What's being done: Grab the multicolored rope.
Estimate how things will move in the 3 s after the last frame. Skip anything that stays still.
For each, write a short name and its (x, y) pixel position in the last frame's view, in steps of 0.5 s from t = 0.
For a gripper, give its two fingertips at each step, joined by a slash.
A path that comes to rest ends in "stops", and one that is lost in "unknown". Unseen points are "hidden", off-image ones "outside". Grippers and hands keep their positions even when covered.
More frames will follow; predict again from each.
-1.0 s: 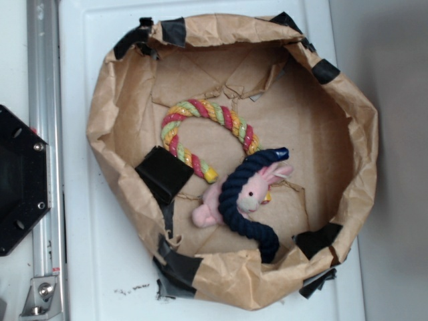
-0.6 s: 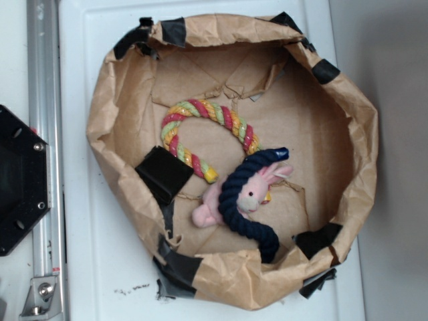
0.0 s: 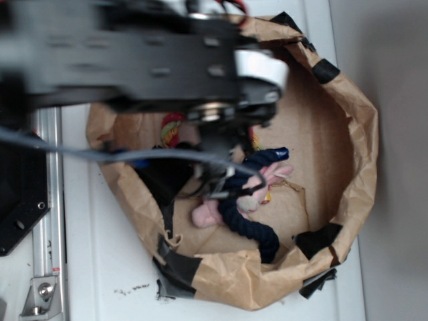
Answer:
multicolored rope: (211, 139) (211, 139) (210, 143) (216, 144) (223, 141) (230, 137) (234, 135)
navy blue rope: (245, 202) (240, 208) (229, 221) (237, 223) (238, 221) (238, 218) (238, 215)
pink plush bunny: (239, 197) (237, 208) (231, 229) (239, 235) stops
black robot gripper: (222, 139)/(222, 88) (237, 149)/(221, 99) (221, 175)/(214, 120) (245, 166)/(247, 123) (241, 153)/(244, 120) (231, 139)/(232, 115) (224, 130)/(224, 112)

